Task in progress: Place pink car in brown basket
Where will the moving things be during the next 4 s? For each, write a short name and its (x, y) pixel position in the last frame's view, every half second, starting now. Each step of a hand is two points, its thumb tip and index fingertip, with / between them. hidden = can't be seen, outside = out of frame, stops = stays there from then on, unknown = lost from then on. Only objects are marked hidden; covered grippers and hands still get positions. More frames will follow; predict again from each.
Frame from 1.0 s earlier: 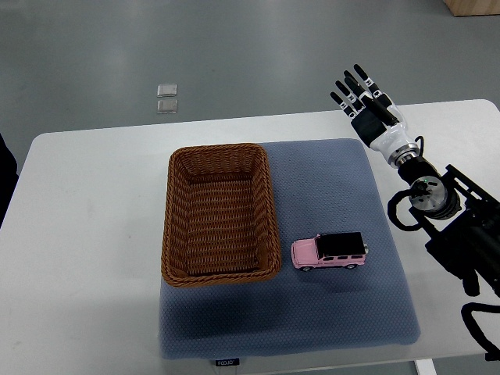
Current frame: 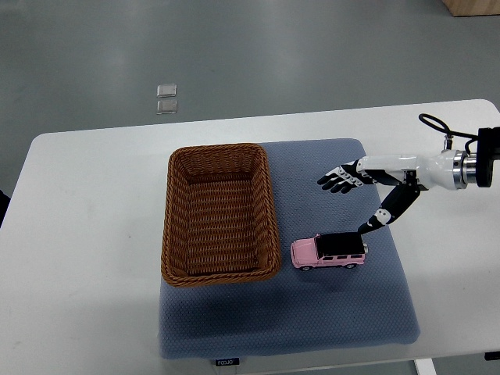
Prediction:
pink toy car with black roof: (329, 251) (329, 251) (329, 251) (334, 244) (350, 194) (302, 161) (243, 180) (232, 197) (221, 215)
white and black robot hand: (360, 231)/(319, 182) (365, 265)/(329, 215) (345, 270)/(314, 220) (340, 256)/(318, 226) (358, 201)/(335, 173) (311, 169)/(287, 140) (252, 178)/(229, 147) (242, 171)/(219, 129) (233, 165)/(209, 112)

